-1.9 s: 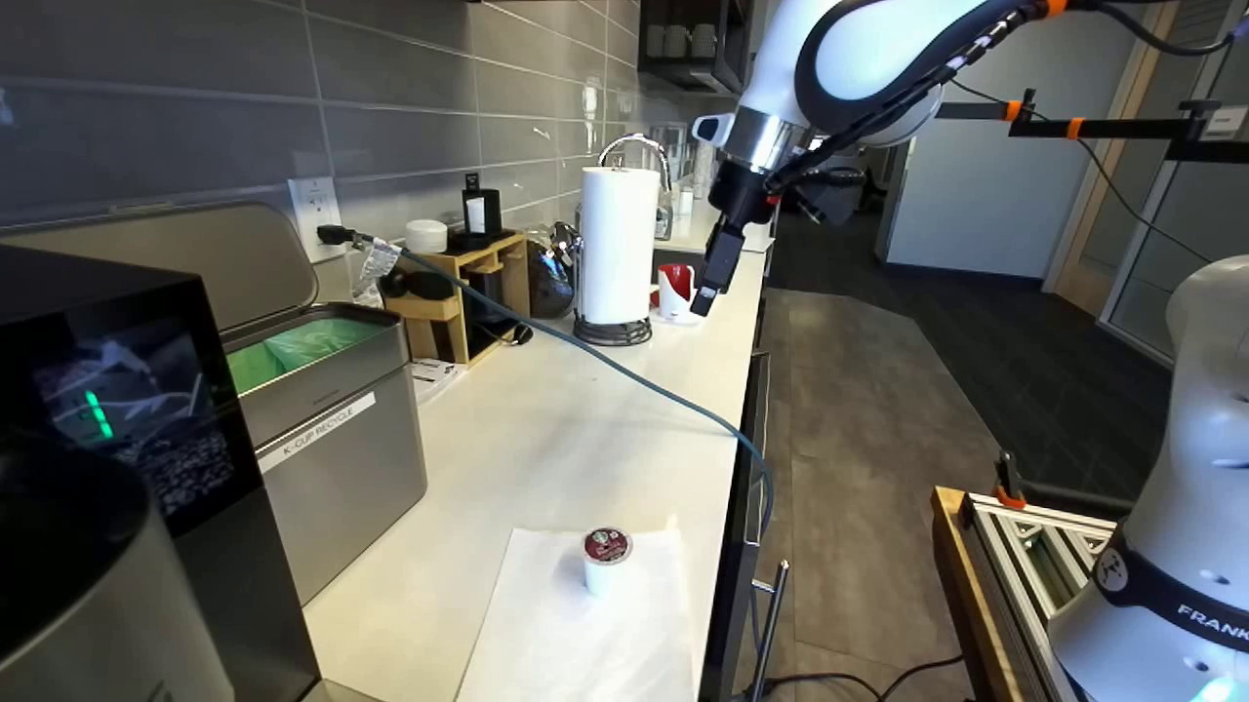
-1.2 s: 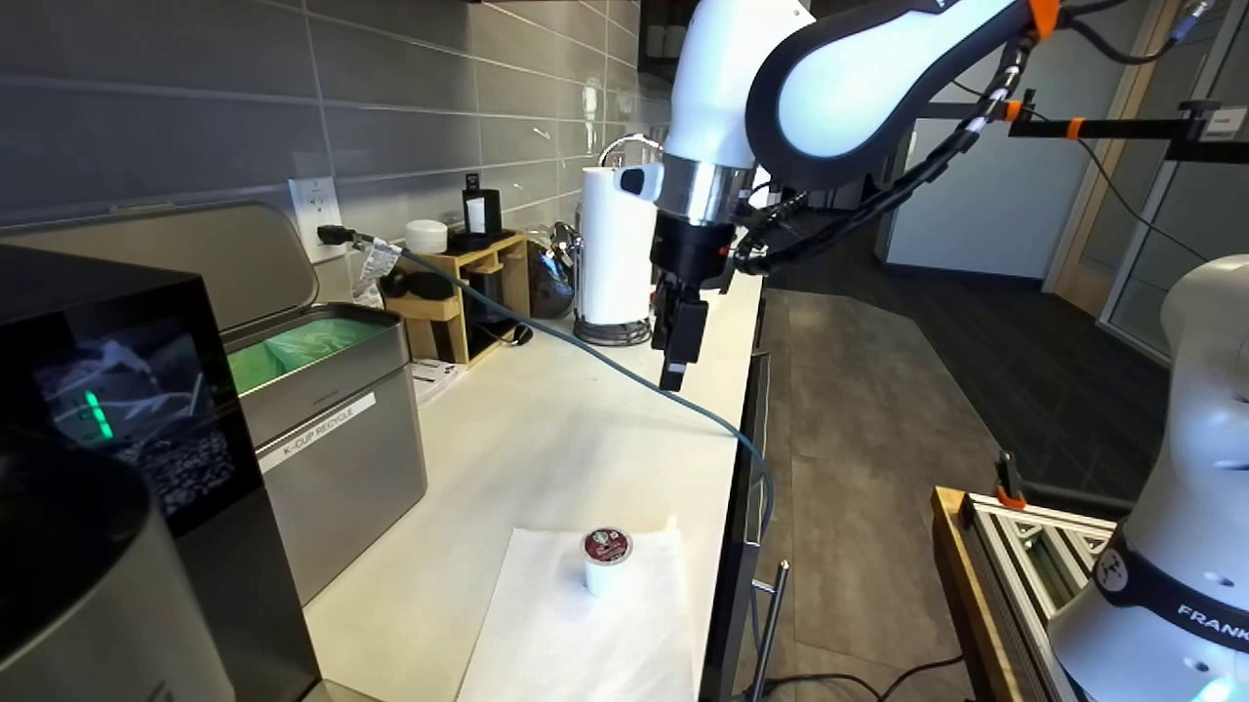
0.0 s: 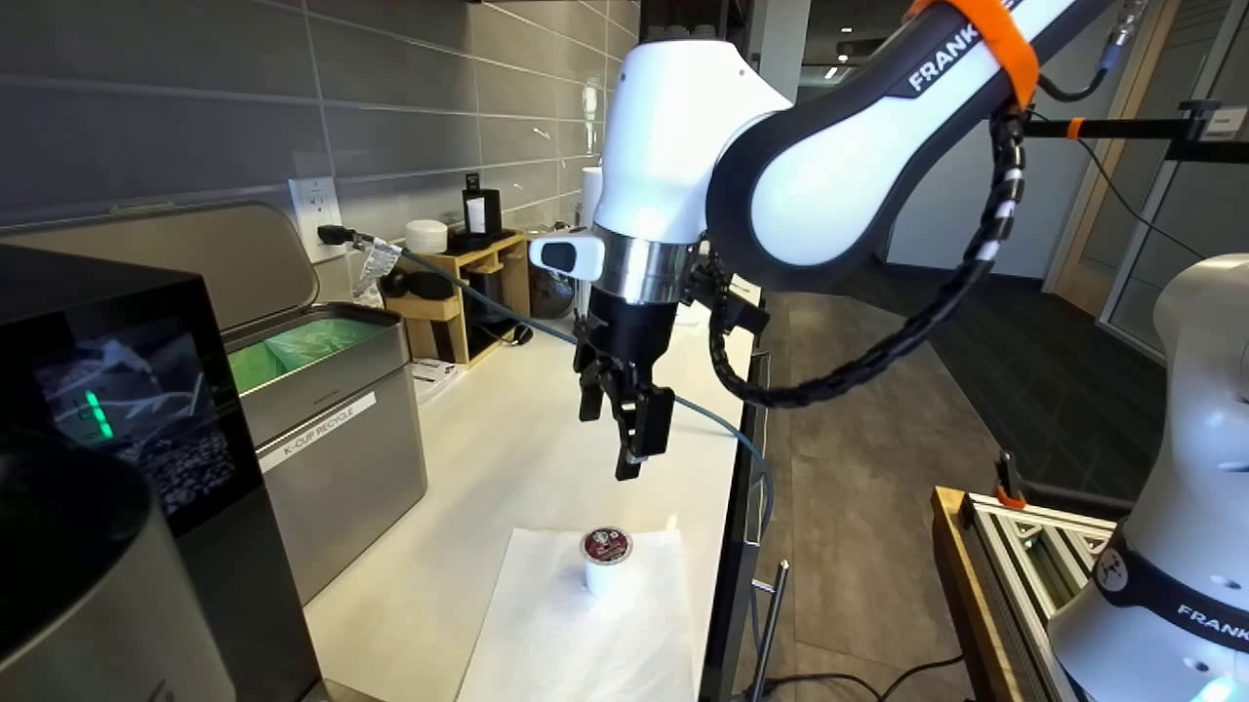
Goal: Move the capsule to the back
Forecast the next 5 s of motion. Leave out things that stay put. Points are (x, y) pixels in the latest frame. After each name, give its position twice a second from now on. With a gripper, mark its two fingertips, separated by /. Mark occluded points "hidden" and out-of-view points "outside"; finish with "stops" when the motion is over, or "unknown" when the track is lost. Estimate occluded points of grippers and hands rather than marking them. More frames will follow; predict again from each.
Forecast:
white coffee capsule with dark red lid: (607, 560) (607, 560) (607, 560) (607, 560) (597, 553) (564, 523) (511, 508) (453, 504) (432, 512) (447, 535) (451, 546)
gripper: (590, 421)/(626, 474) (599, 477)/(648, 533) (594, 500)/(647, 554) (584, 525)/(634, 574) (591, 553)/(618, 580) (577, 549)/(594, 563) (490, 490)/(502, 500) (447, 516)/(455, 526) (429, 527)/(431, 540) (447, 518)/(449, 565) (453, 485)/(453, 553)

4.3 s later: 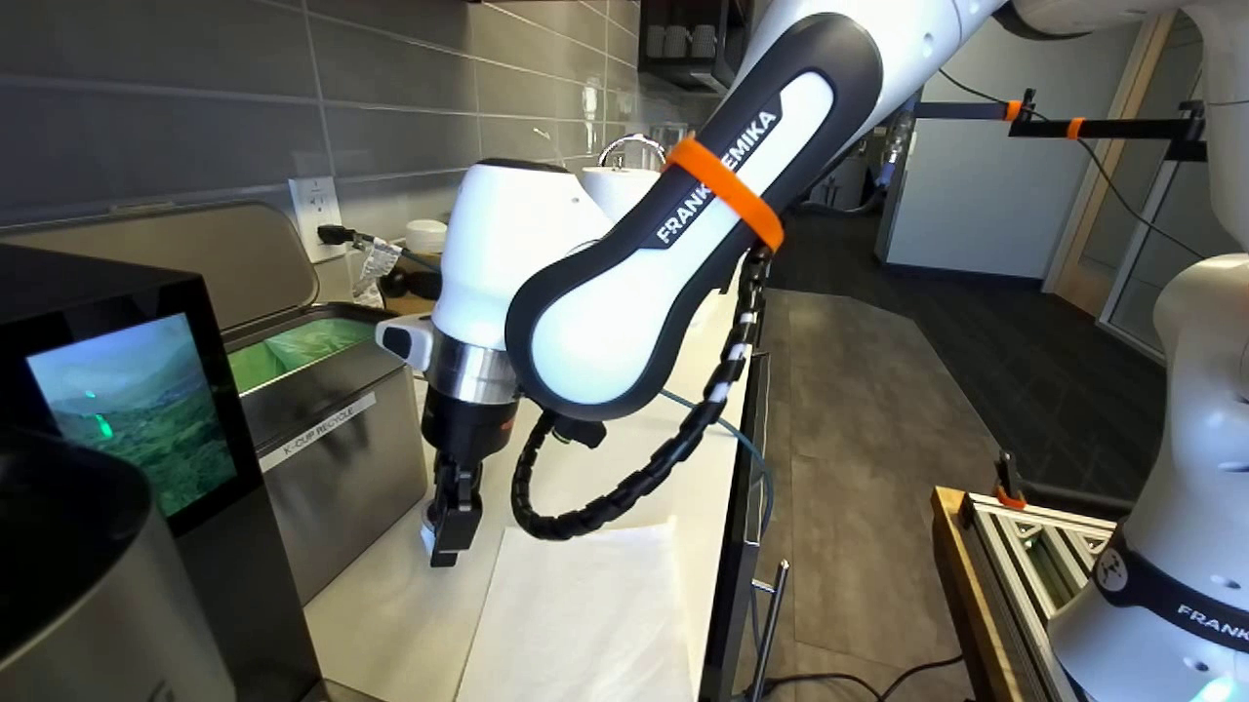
white paper towel sheet: (584, 624) (584, 624) (584, 624) (584, 624) (584, 624) (584, 624) (584, 624) (582, 624) (569, 632) (573, 626) (600, 575)
gripper: (442, 525)/(445, 559) (452, 497)/(454, 564) (501, 466)/(510, 533) (597, 485)/(645, 544) (600, 493)/(655, 550) (590, 498)/(636, 559) (580, 526)/(608, 590) (587, 557)/(612, 627) (582, 572)/(594, 613) (591, 568)/(593, 576) (635, 514)/(636, 520)

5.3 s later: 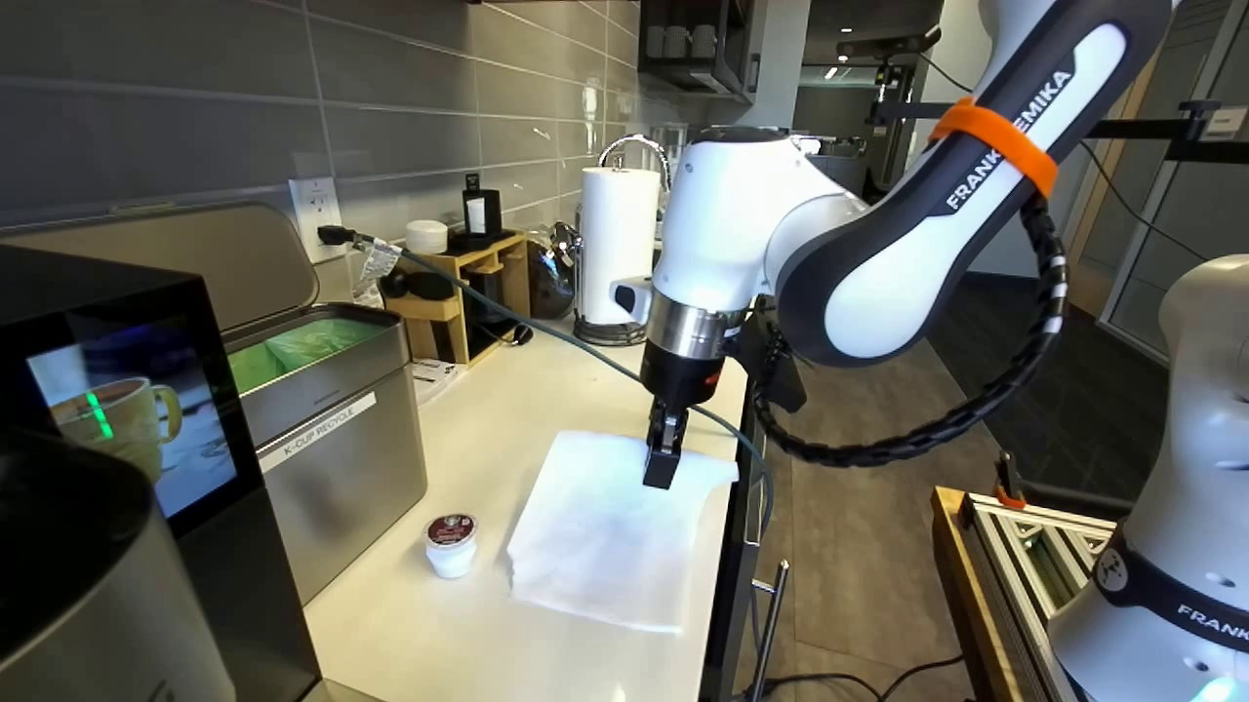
white paper towel sheet: (613, 528) (649, 437) (679, 408) (702, 323) (730, 201) (715, 203) (712, 214) (724, 235) (732, 257) (727, 278) (722, 300)
gripper: (652, 474)/(651, 480) (686, 398)/(684, 404) (712, 378)/(709, 383) (739, 292)/(735, 296) (763, 176)/(758, 180) (737, 175)/(732, 179) (740, 178)/(736, 182) (766, 192)/(762, 196) (746, 234)/(742, 238) (747, 247)/(743, 250) (744, 261)/(740, 265)

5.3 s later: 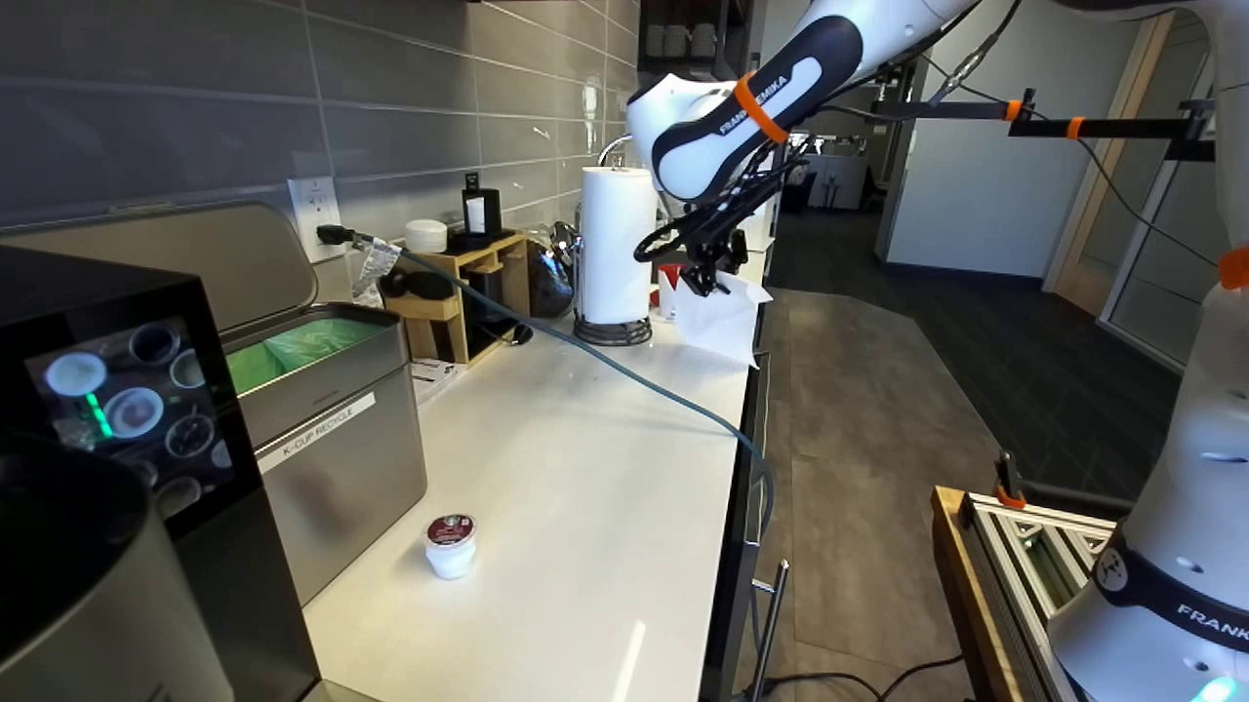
white paper towel sheet: (718, 314) (723, 340) (725, 359) (723, 370) (713, 379) (690, 385) (677, 379) (689, 366) (683, 363) (678, 361) (648, 371)
gripper: (733, 291)/(729, 294) (718, 330)/(714, 333) (717, 351)/(714, 354) (701, 372)/(697, 374) (692, 385)/(688, 387) (659, 395)/(655, 396) (633, 382)/(628, 382) (688, 345)/(683, 347) (683, 351)/(680, 353) (669, 364)/(667, 367) (642, 376)/(640, 379)

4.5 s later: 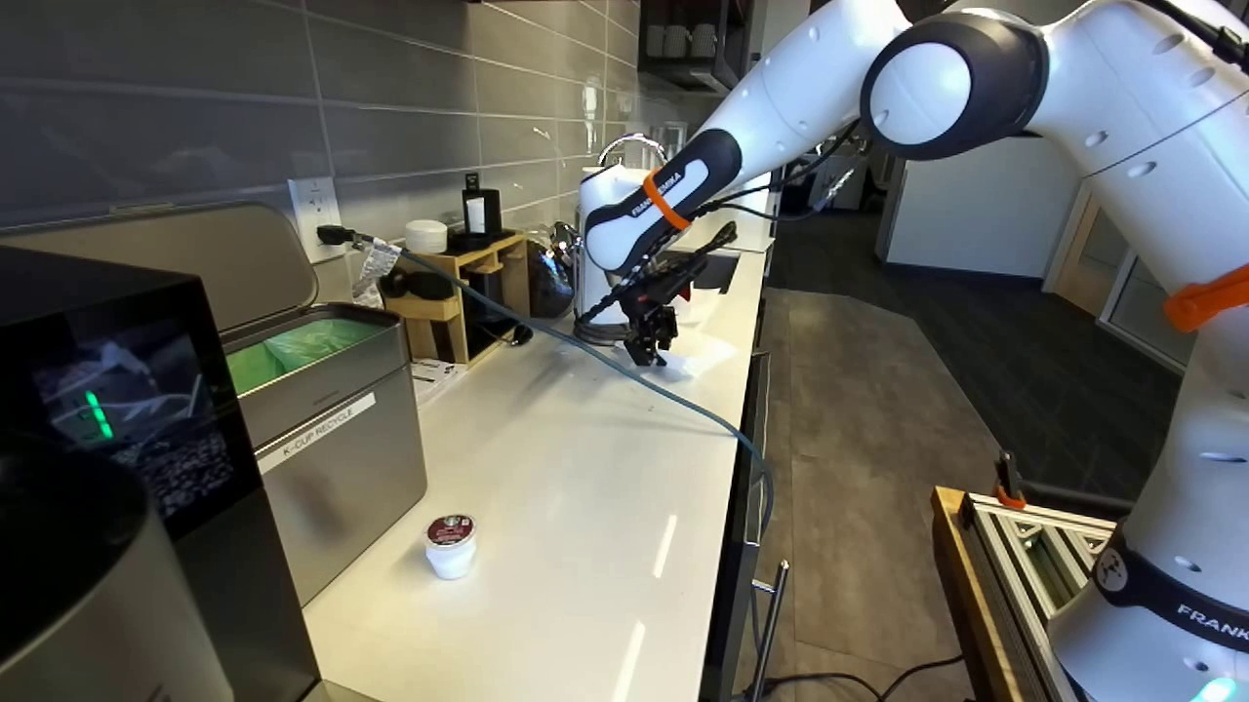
white paper towel sheet: (677, 361) (646, 372) (629, 372) (656, 352) (705, 375) (718, 390) (710, 395) (696, 396) (691, 403) (651, 395) (610, 379)
gripper: (668, 364)/(666, 367) (640, 378)/(638, 380) (639, 383)/(637, 385) (660, 337)/(658, 339) (716, 367)/(713, 370) (703, 392)/(699, 394) (682, 395)/(677, 397) (656, 399)/(650, 400) (651, 408)/(645, 408) (617, 397)/(612, 397) (585, 377)/(579, 376)

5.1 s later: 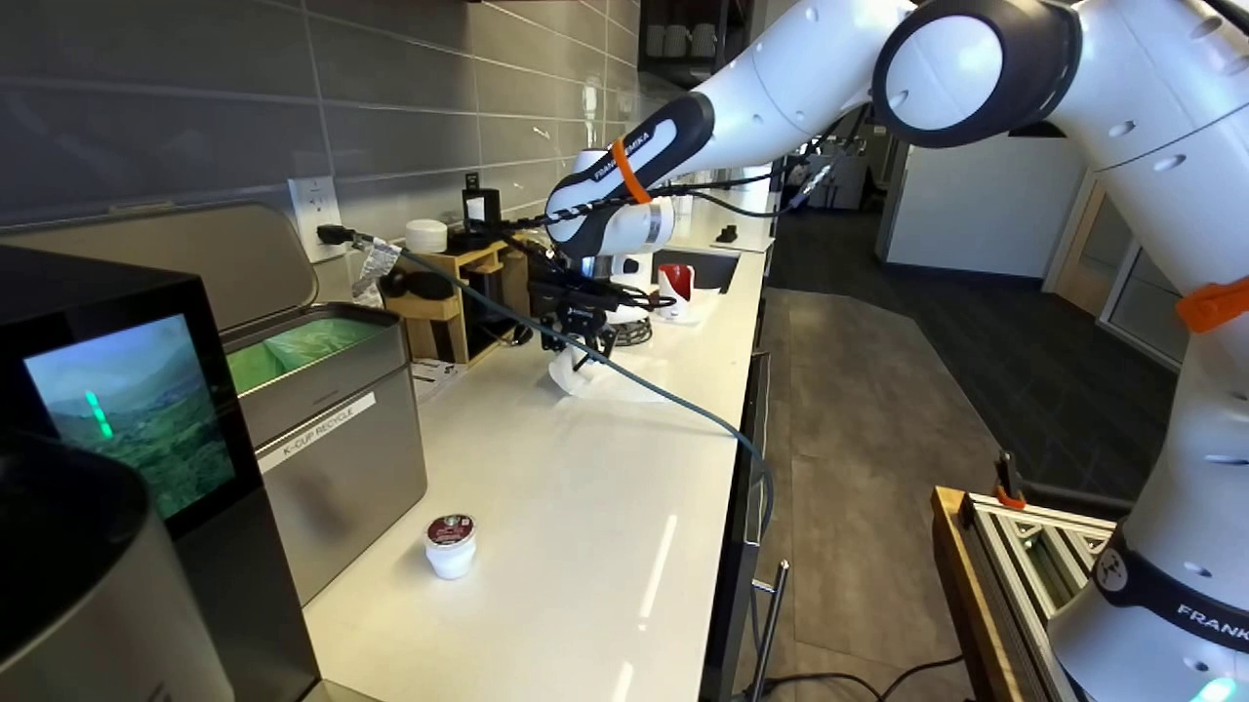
white paper towel sheet: (599, 374) (638, 380) (688, 338) (738, 328) (734, 363) (723, 352) (714, 356) (694, 362) (660, 369) (629, 371) (613, 365)
gripper: (579, 374)/(574, 373) (611, 370)/(605, 369) (698, 326)/(692, 326) (741, 302)/(735, 302) (730, 338)/(725, 339) (718, 331)/(712, 332) (689, 340)/(684, 341) (669, 362)/(664, 363) (627, 375)/(622, 377) (593, 375)/(588, 377) (614, 350)/(598, 355)

